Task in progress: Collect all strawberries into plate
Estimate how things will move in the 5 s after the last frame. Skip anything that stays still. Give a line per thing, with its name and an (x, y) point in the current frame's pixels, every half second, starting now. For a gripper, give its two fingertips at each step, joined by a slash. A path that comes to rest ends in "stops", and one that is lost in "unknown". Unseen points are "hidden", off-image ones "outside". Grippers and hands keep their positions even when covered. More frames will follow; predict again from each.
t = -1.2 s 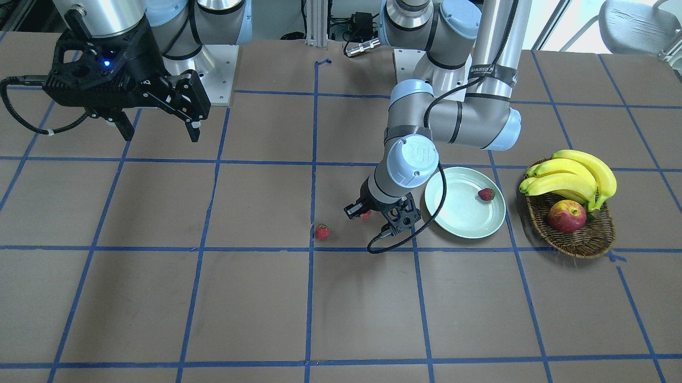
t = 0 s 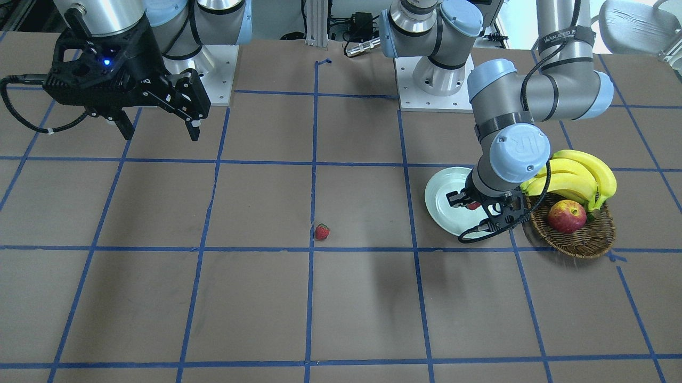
red strawberry: (473, 204) (462, 204) (450, 204) (441, 203) (441, 203) (441, 203) (441, 203) (441, 203) hidden hidden (441, 203)
red strawberry: (322, 231) (322, 231) (322, 231) (322, 231) (322, 231) (322, 231) (332, 232) (347, 233) (392, 223) (430, 214) (457, 211)
robot's left gripper: (479, 195)/(460, 201) (473, 190)/(438, 201) (415, 189)/(384, 204) (369, 200)/(342, 220) (343, 211)/(322, 236) (336, 215)/(316, 241) (328, 226)/(320, 235) (348, 230)/(338, 237) (401, 219)/(388, 223) (445, 211)/(432, 212) (475, 204)/(460, 204)

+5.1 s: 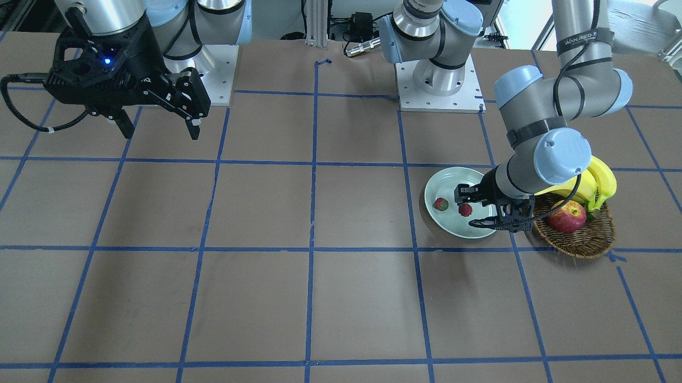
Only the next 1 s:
robot's left gripper: (479, 202)/(459, 201) (486, 199)/(447, 195) (482, 174)/(434, 170)

